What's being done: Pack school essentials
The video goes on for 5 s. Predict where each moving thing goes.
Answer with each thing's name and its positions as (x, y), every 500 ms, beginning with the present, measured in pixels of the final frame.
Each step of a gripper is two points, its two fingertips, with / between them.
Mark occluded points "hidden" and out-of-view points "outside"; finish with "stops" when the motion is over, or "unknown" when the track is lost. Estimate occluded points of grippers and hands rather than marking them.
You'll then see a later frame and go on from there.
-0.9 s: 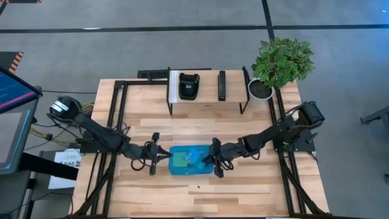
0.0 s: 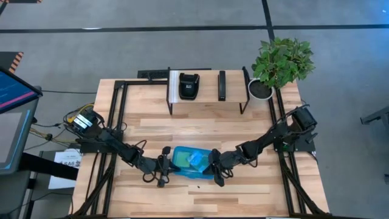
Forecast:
robot's left gripper: (181, 169)/(181, 170) (180, 168)/(180, 169) (171, 147)/(170, 148) (148, 130)/(147, 131) (148, 132)/(147, 133) (151, 136)/(151, 137) stops
robot's right gripper: (205, 171)/(205, 171) (205, 169)/(205, 169) (211, 157)/(211, 156) (227, 142)/(227, 142) (234, 133)/(233, 133) stops

